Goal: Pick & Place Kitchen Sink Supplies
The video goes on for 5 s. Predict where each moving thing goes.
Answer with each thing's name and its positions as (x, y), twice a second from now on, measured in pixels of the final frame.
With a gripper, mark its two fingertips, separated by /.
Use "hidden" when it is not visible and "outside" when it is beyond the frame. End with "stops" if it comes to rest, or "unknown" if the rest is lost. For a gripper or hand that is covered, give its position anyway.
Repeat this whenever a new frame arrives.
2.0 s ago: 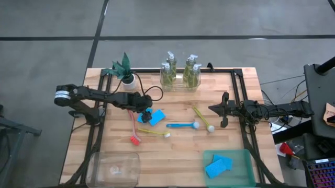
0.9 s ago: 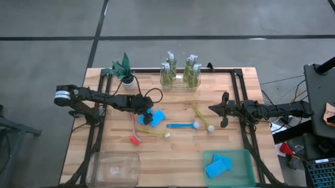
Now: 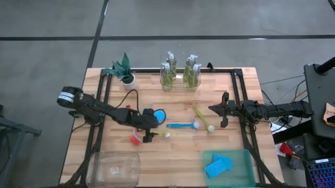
yellow dish brush: (155, 133) (155, 133) (156, 132) (156, 132) (149, 141) (125, 168) (116, 172) (118, 173) (120, 173) stops
robot's left gripper: (160, 124)/(159, 134) (160, 128)/(160, 137) (162, 130)/(162, 134) (163, 133)/(163, 134) (157, 140)/(157, 140) (131, 167)/(131, 168) (122, 173)/(122, 174) (124, 174)/(124, 175) (127, 176)/(127, 177) (128, 176)/(128, 177) (129, 174)/(129, 176)

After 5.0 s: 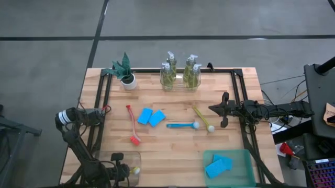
red dish brush: (133, 126) (133, 126) (133, 126) (133, 126) (133, 126) (132, 126) (130, 126) (128, 126) (125, 126) (123, 130) (117, 152)
robot's left gripper: (129, 174)/(129, 176) (131, 171)/(131, 176) (129, 165)/(129, 171) (134, 129)/(137, 133) (126, 115)/(130, 118) (132, 119)/(138, 122) (130, 119)/(137, 123) (133, 121)/(134, 122) (133, 122)/(134, 123) (132, 126)/(133, 127) (124, 150)/(124, 151)

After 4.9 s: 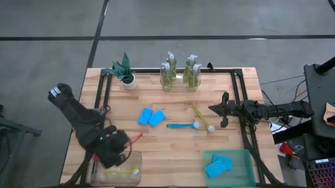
red dish brush: (117, 149) (116, 164) (118, 167) stops
robot's left gripper: (126, 146)/(127, 147) (121, 163)/(121, 164) (123, 168)/(124, 170) (123, 170)/(123, 172) (123, 168)/(123, 169) (123, 166)/(125, 172) (127, 156)/(128, 163) (133, 123)/(136, 129) (158, 121)/(161, 128) (175, 118)/(177, 125) (182, 110)/(183, 118)

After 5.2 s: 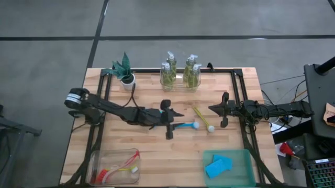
blue dish brush: (183, 125) (183, 125) (183, 125) (183, 125) (183, 125) (184, 124) (183, 124) (180, 130) (158, 148) (135, 158) (118, 162)
robot's left gripper: (183, 114)/(184, 121) (185, 117)/(186, 122) (185, 117)/(185, 124) (187, 120)/(187, 126) (186, 120)/(187, 126) (187, 123)/(187, 124) (187, 123)/(187, 124) (183, 129)/(183, 130) (162, 150)/(161, 151) (135, 158)/(135, 159) (119, 163)/(119, 165)

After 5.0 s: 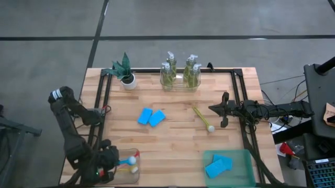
robot's left gripper: (119, 163)/(119, 165) (119, 159)/(120, 162) (126, 154)/(127, 159) (149, 138)/(150, 145) (173, 124)/(174, 134) (186, 119)/(187, 128) (195, 113)/(196, 121) (200, 111)/(200, 118) (201, 113)/(200, 120) (205, 113)/(203, 120) (205, 116)/(203, 123)

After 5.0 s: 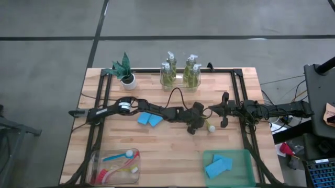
yellow dish brush: (204, 119) (204, 117) (196, 120) (180, 130) (161, 142) (131, 153) (121, 160) (120, 168) (120, 173) (119, 175) (117, 177)
robot's left gripper: (205, 116)/(203, 123) (204, 116)/(203, 118) (197, 121)/(197, 121) (175, 130)/(175, 131) (158, 142)/(158, 143) (128, 156)/(128, 157) (117, 164)/(117, 165) (118, 166)/(118, 167) (121, 162)/(121, 165) (136, 136)/(137, 141) (142, 109)/(147, 115)

